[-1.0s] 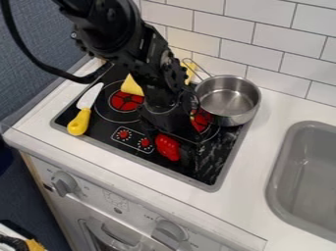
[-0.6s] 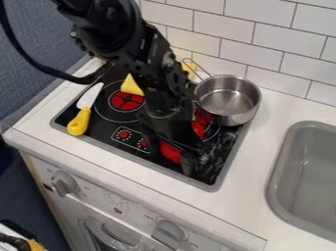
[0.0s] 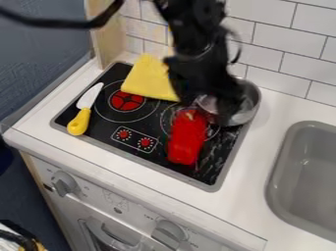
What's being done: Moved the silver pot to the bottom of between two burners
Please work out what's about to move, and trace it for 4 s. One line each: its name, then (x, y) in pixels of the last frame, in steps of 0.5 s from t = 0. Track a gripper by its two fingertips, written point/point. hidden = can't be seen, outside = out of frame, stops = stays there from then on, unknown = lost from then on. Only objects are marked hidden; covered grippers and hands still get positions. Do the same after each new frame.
silver pot: (226, 100) (226, 100) (229, 101) (203, 85) (154, 83) (112, 120) (113, 121) (124, 122) (124, 122)
black robot gripper: (186, 106)/(223, 125) (228, 109)/(261, 126) (249, 116)/(265, 129) (227, 96)/(238, 105) (184, 93)/(192, 100) (139, 128)/(147, 134) (139, 130)/(147, 137) (146, 126)/(169, 138) (145, 111)/(179, 122)

